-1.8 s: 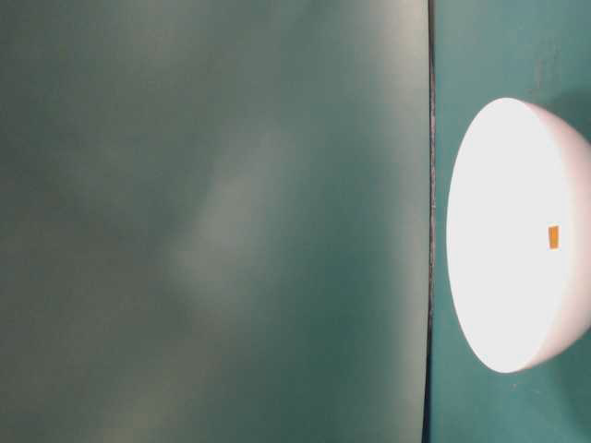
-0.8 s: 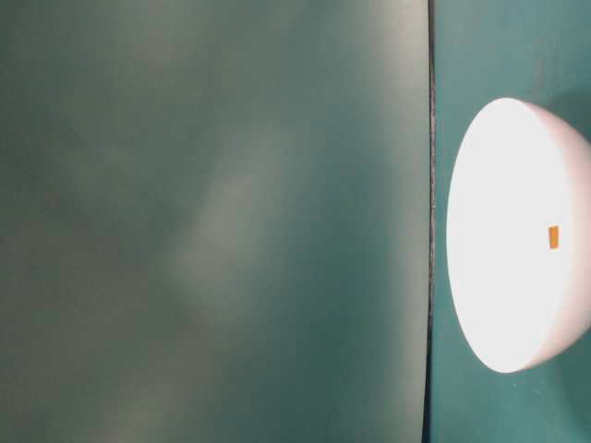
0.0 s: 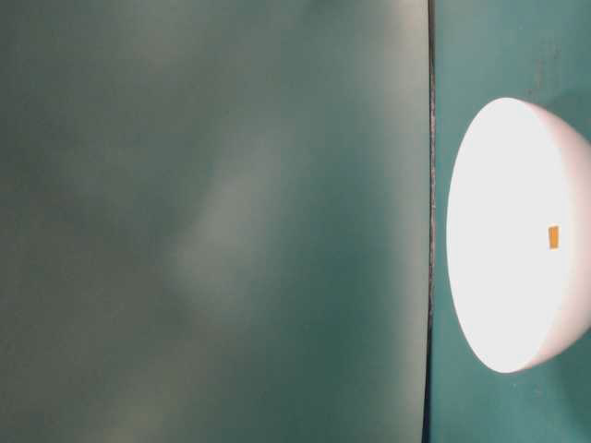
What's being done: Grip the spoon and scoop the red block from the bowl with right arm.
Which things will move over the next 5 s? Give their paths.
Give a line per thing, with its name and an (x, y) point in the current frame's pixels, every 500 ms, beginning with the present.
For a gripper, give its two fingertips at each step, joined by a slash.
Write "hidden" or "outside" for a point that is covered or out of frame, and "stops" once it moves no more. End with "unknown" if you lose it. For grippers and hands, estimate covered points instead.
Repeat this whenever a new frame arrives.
pink plastic spoon: hidden hidden hidden hidden hidden hidden (506, 20) (425, 54) (406, 88) (494, 114) (506, 187)
small red block: (555, 237) (555, 237) (555, 237) (555, 237) (555, 237) (555, 237) (555, 237) (555, 237) (555, 237) (555, 237) (551, 286)
robot's right gripper: outside outside outside outside outside outside outside outside (343, 42)/(362, 45) (446, 92)/(438, 97) (466, 158)/(453, 155)

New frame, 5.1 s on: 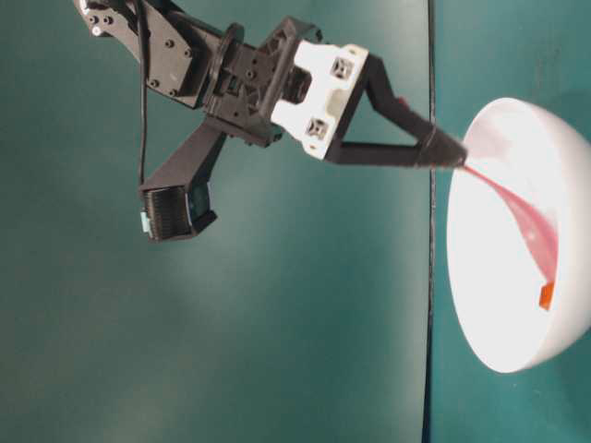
pink plastic spoon: (506, 201) (524, 183) (514, 219) (520, 137) (514, 127) (510, 135) (496, 220) (493, 242) (426, 202) (263, 203) (213, 217)
small red block: (550, 296) hidden hidden (555, 210) (558, 222) (555, 243) (528, 297) (514, 310) (433, 268) (260, 266) (212, 277)
robot's right gripper: (462, 167)/(450, 163) (483, 154)/(467, 154) (470, 185)/(454, 182) (476, 110)/(464, 110) (445, 85)/(437, 89) (475, 107)/(462, 107) (458, 197)/(445, 188) (460, 211)/(447, 200) (427, 125)/(416, 126) (191, 134)/(212, 138) (152, 147)/(178, 151)

